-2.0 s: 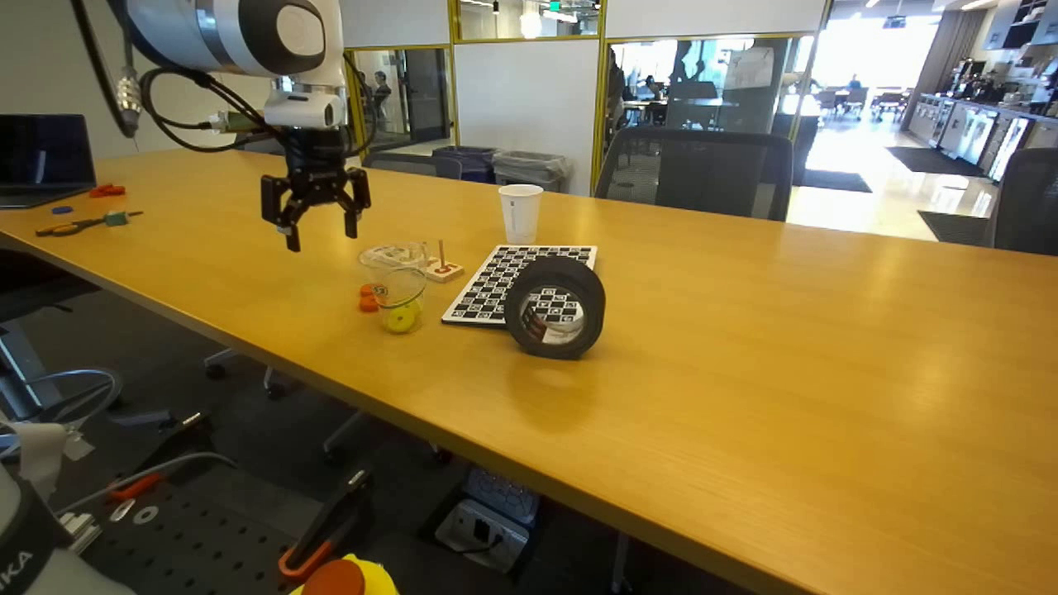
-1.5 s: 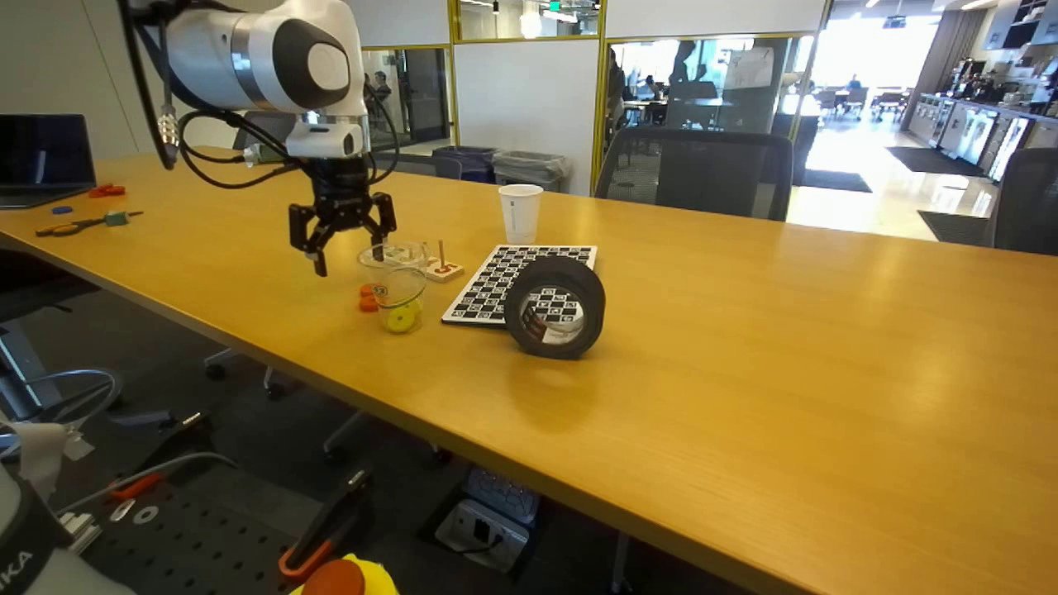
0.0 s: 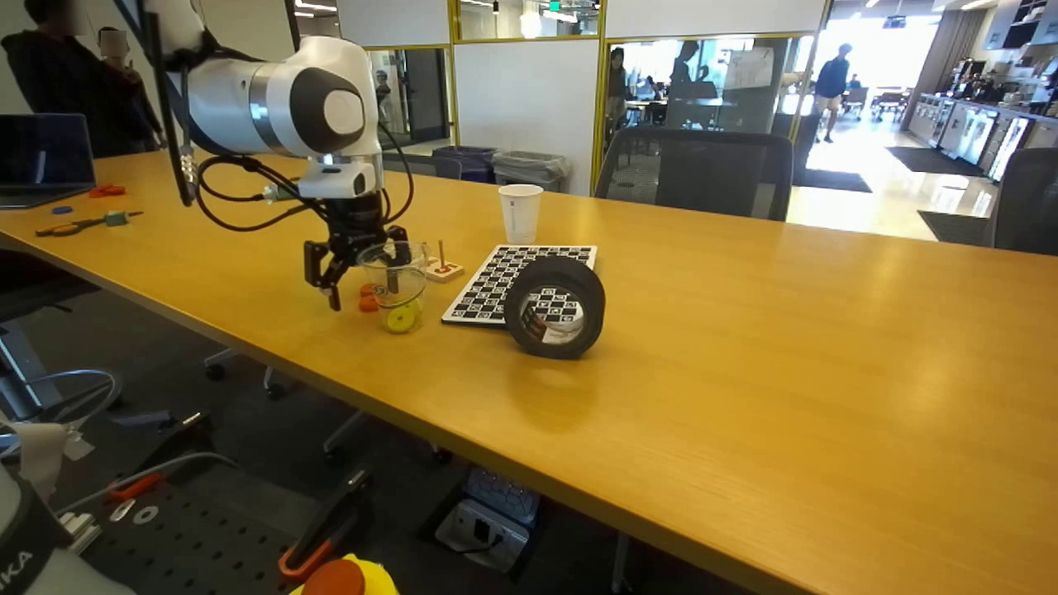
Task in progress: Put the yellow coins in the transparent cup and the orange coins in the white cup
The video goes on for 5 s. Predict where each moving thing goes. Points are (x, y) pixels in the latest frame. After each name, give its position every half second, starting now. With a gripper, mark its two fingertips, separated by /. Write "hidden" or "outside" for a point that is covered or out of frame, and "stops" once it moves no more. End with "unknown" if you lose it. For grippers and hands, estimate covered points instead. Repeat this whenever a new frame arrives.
orange coin: (369, 304) (369, 303) (370, 302) (379, 296) (410, 246) (455, 188) (499, 175) (514, 177) (514, 177) hidden hidden
gripper: (339, 309)/(392, 293) (347, 310)/(399, 294) (364, 310)/(397, 300) (374, 306)/(396, 298) (405, 254)/(424, 245) (448, 192)/(461, 184) (496, 182)/(504, 175) (513, 183)/(518, 175) (510, 185)/(517, 175) (494, 178)/(505, 165) (442, 169)/(461, 158)

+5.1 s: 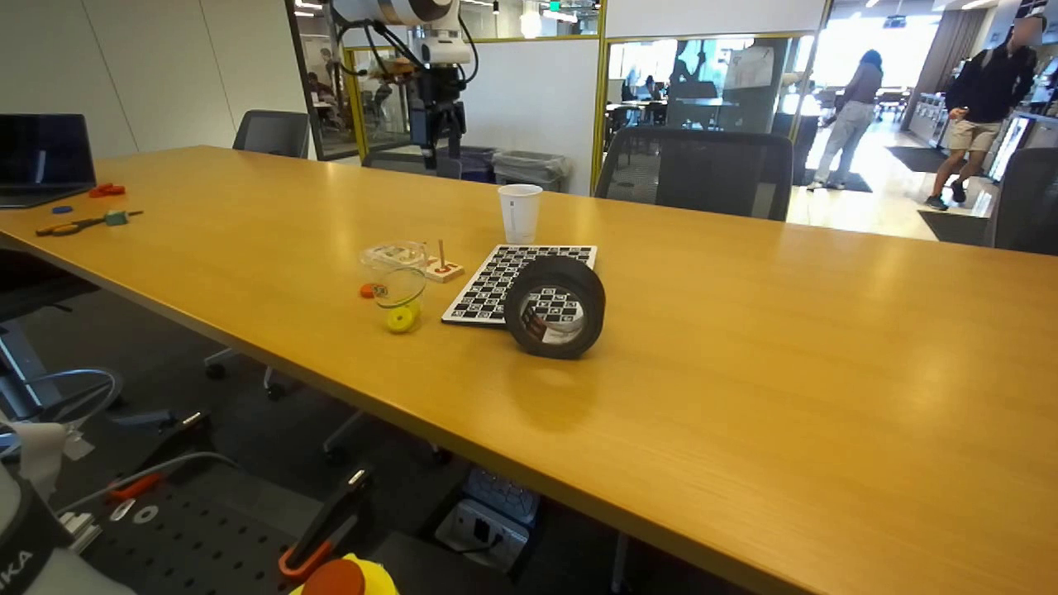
orange coin: (369, 291) (369, 291) (369, 291) (369, 291) (369, 291) (369, 291) (369, 291) (372, 289) (394, 264) (439, 213) (482, 184)
gripper: (433, 170)/(455, 160) (378, 197)/(411, 191) (353, 249)/(393, 238) (349, 279)/(389, 261) (349, 285)/(390, 266) (352, 293)/(392, 274) (355, 297)/(395, 278) (369, 296)/(388, 287) (384, 279)/(401, 270) (432, 217)/(445, 208) (483, 190)/(490, 182)

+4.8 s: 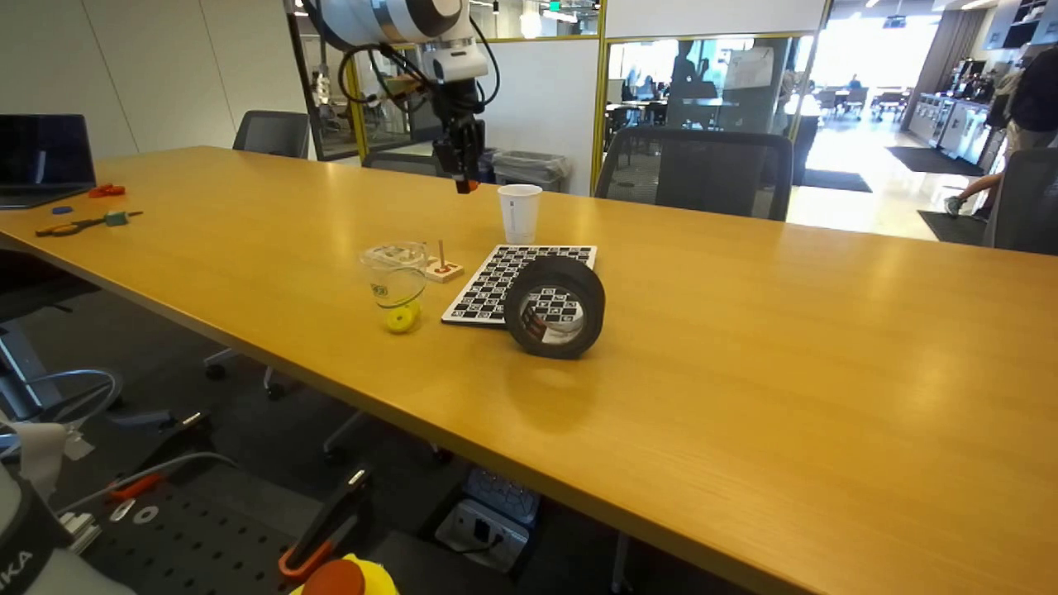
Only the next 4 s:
orange coin: (469, 185) (500, 184) (509, 180) hidden hidden hidden hidden hidden hidden
gripper: (466, 193)/(475, 185) (499, 190)/(504, 183) (510, 183)/(514, 176) (511, 185)/(517, 174) (498, 167)/(503, 156) (460, 116)/(451, 111) (425, 98)/(395, 98) (372, 130)/(326, 129) (359, 168)/(294, 161)

